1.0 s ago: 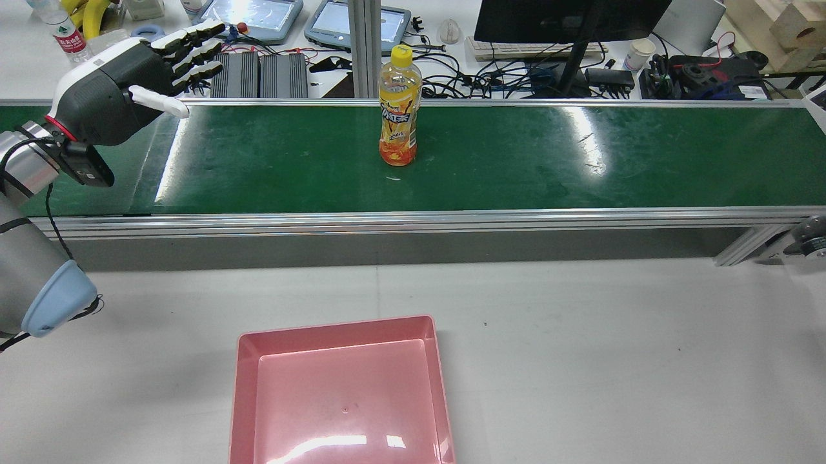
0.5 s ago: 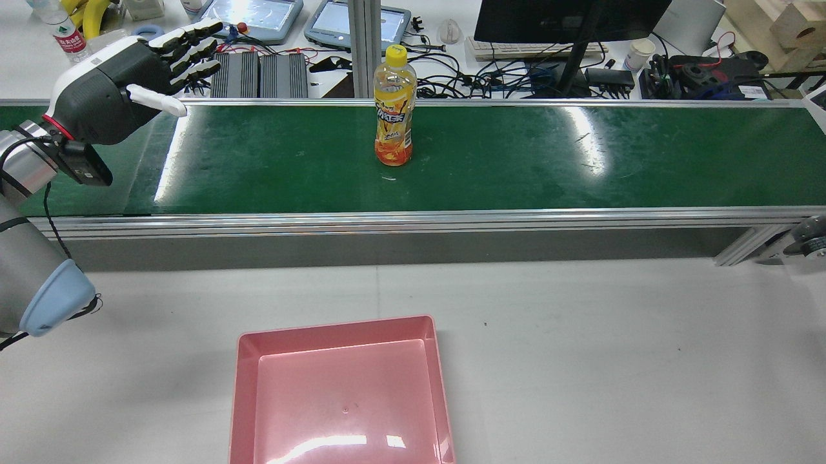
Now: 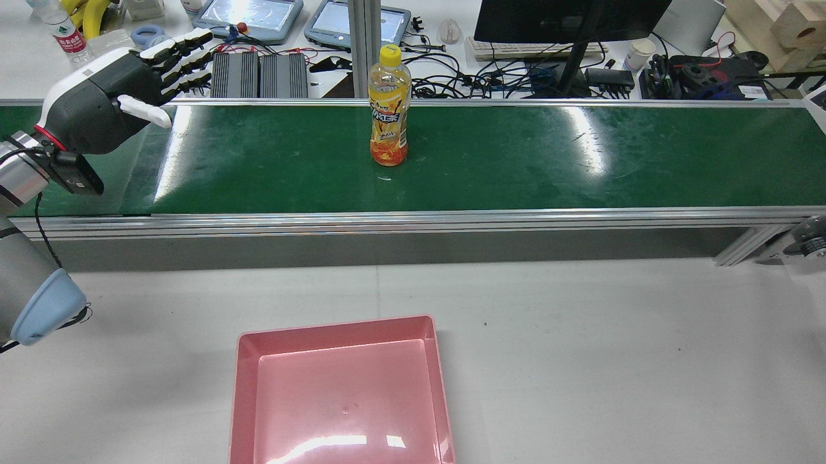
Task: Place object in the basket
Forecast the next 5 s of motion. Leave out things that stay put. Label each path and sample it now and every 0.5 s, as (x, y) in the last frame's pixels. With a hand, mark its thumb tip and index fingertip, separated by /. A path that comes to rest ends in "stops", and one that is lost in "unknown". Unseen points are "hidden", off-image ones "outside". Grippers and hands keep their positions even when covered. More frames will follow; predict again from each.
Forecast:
yellow-capped drink bottle: (390, 107) (384, 107) (378, 107) (373, 107) (368, 107) (363, 107) (358, 107) (353, 107) (348, 107) (343, 107) (339, 106)
five-fingered robot hand: (169, 124)/(210, 36) (177, 121)/(210, 35) (212, 134)/(234, 49) (249, 116)/(264, 33) (285, 107)/(295, 29) (301, 119)/(313, 39) (314, 124)/(328, 44) (332, 121)/(346, 41) (345, 118)/(356, 38) (352, 117)/(363, 41) (357, 114)/(367, 54)

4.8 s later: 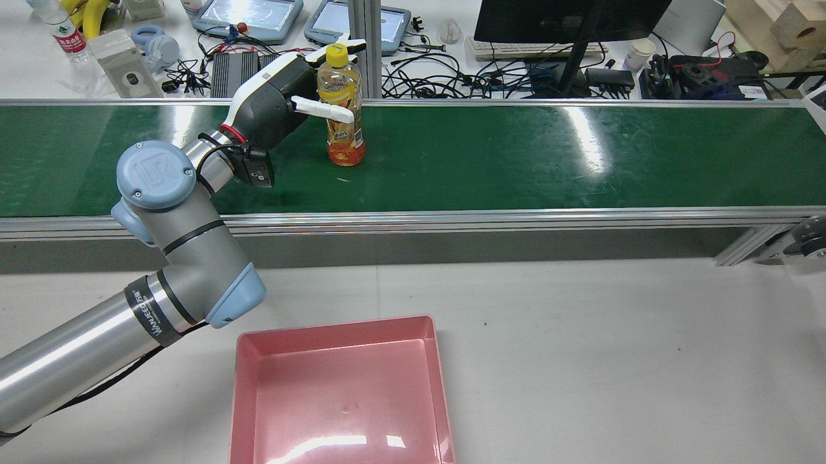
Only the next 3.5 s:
yellow-capped drink bottle: (341, 107) (337, 106) (326, 104) (334, 142) (343, 182) (352, 223) (336, 249) (315, 274)
five-fingered robot hand: (352, 119)/(364, 44) (362, 110)/(370, 64) (353, 102)/(358, 83) (364, 142)/(370, 122) (376, 186)/(384, 163) (388, 229)/(397, 204) (356, 245)/(396, 216) (317, 257)/(393, 223)

